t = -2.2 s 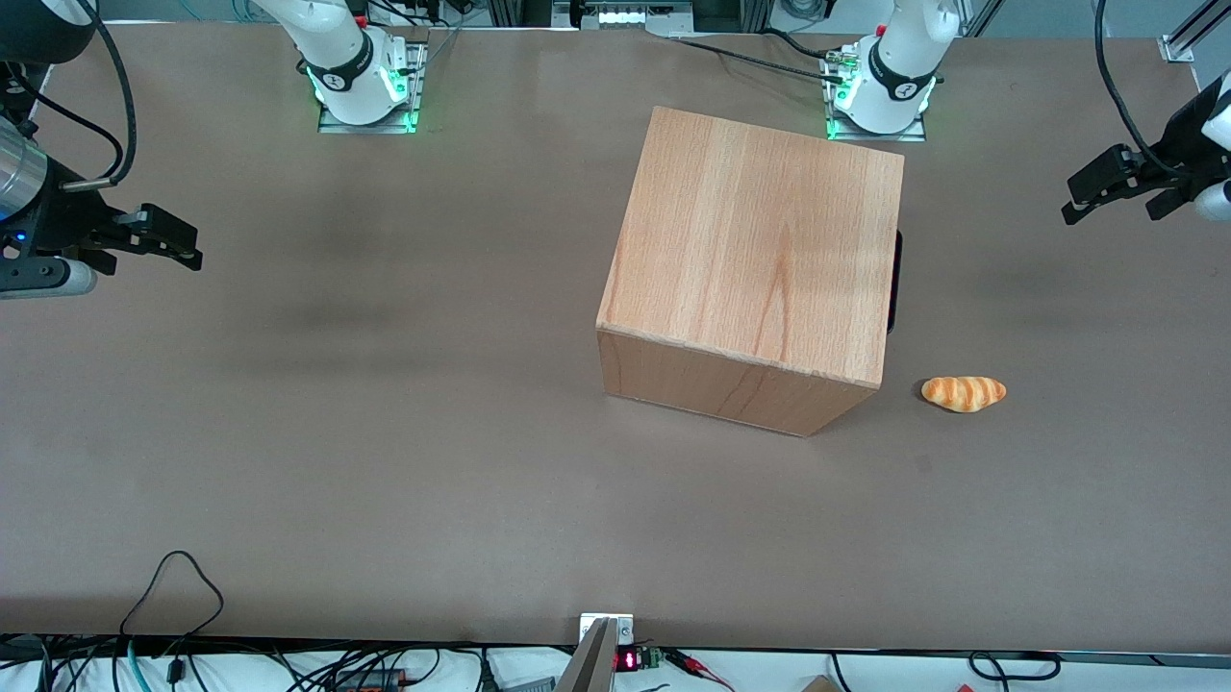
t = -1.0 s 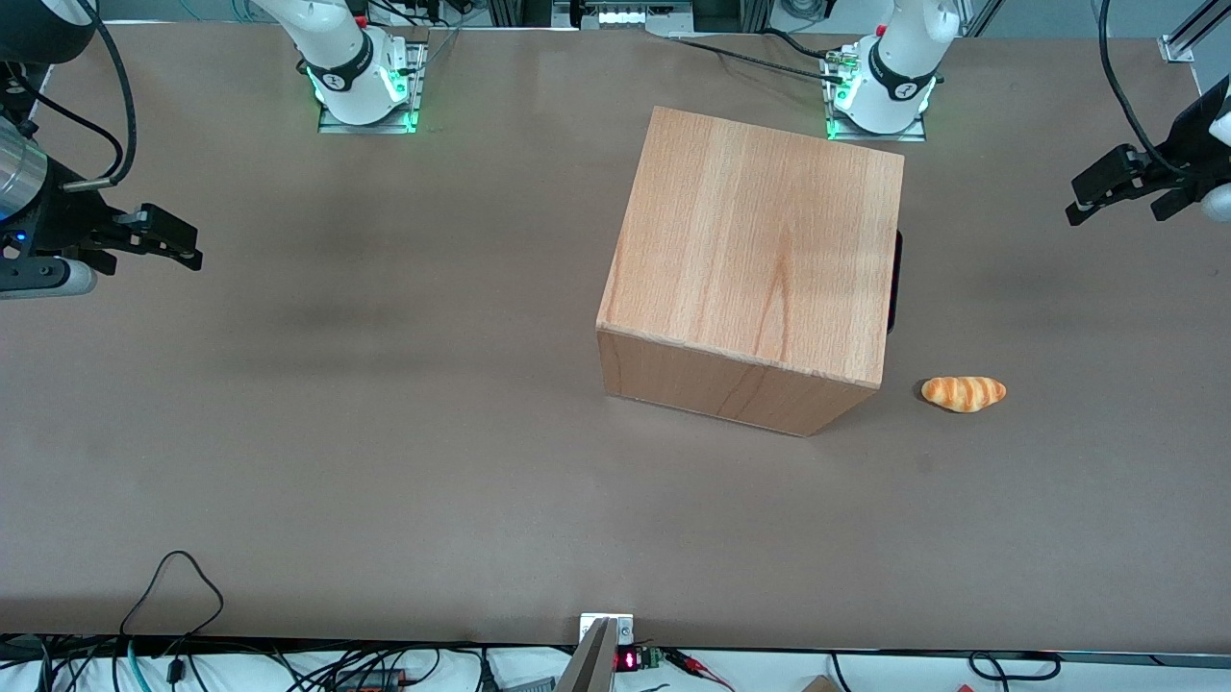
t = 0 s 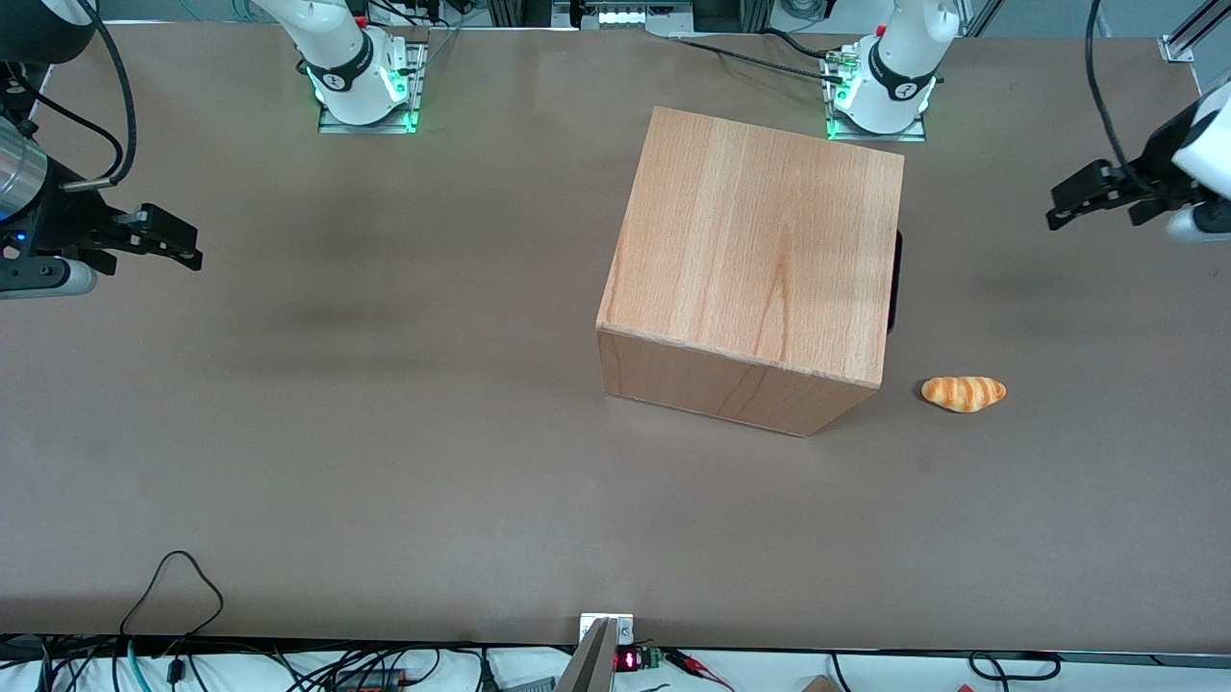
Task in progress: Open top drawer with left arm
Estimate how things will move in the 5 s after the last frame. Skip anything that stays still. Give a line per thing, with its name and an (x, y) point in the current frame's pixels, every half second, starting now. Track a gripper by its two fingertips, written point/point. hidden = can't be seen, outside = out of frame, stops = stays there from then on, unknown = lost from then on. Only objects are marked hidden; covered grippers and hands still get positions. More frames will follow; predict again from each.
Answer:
right gripper: (1048, 223)/(1052, 194) (986, 248)/(991, 223) (950, 274)/(958, 253) (929, 284)/(937, 263) (909, 289)/(919, 270) (898, 290)/(908, 272) (890, 291)/(899, 274) (889, 293)/(897, 276) (889, 298)/(896, 281) (890, 304)/(895, 287) (891, 310)/(895, 293)

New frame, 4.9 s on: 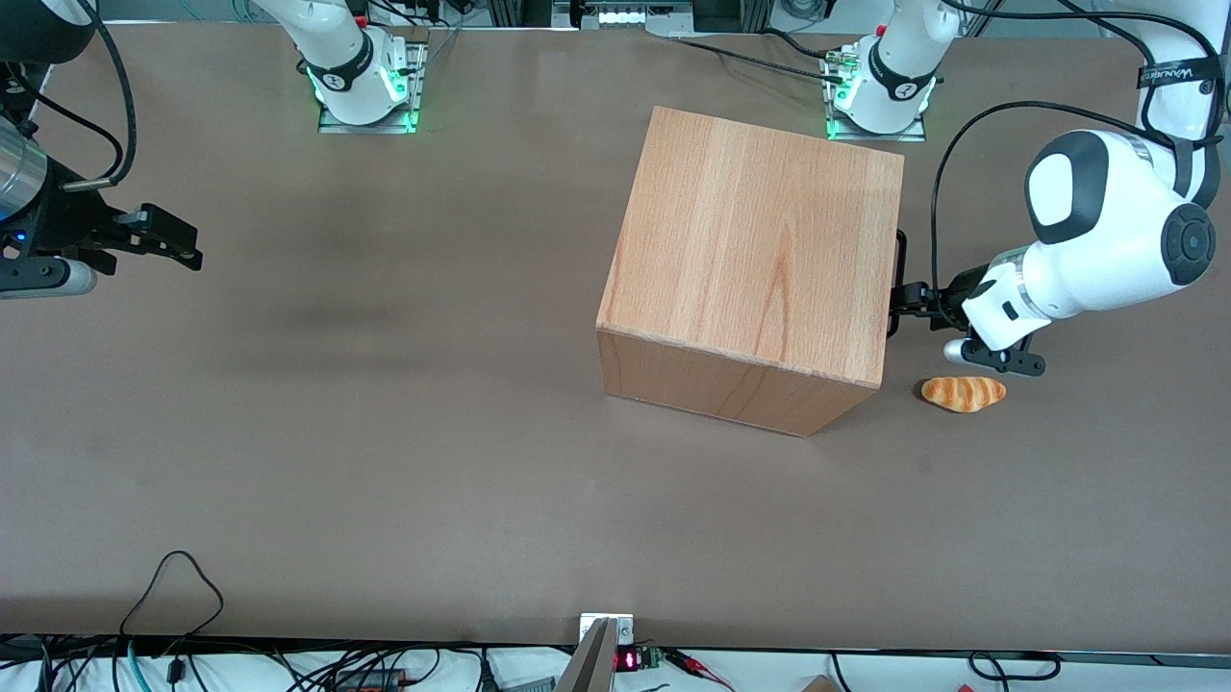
wooden top drawer: (812, 286) (819, 288) (825, 288) (839, 291) (863, 296) (896, 301) (928, 306) (952, 310) (968, 313) stops
right gripper: (891, 309)/(894, 292) (895, 312)/(899, 297) (900, 314)/(904, 302) (914, 317)/(918, 306) (942, 323)/(946, 314) (982, 331)/(986, 322) (1021, 337)/(1025, 329) (1048, 341)/(1052, 331) (1066, 343)/(1068, 332) (1073, 334)/(1076, 322) (1095, 308)/(1103, 292)

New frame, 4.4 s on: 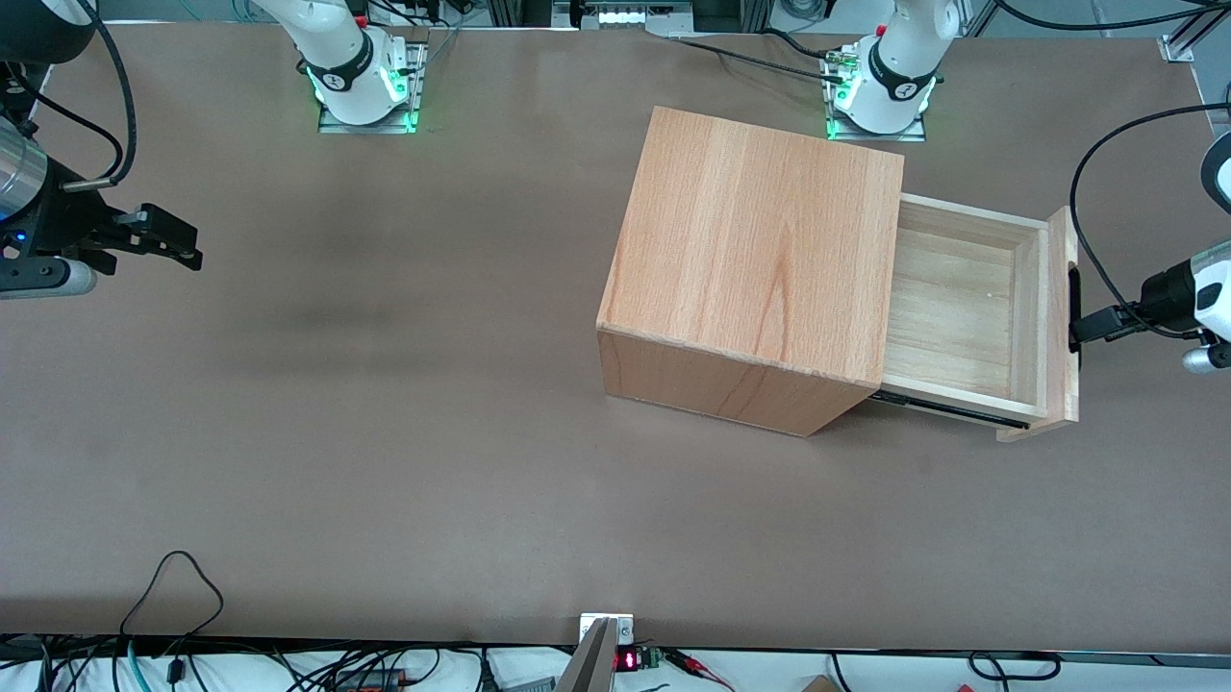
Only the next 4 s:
right gripper: (1069, 338)/(1071, 327) (1092, 312)/(1099, 297) (1114, 287)/(1126, 267) (1122, 259)/(1137, 235) (1087, 224)/(1097, 196) (1073, 211)/(1080, 183) stops

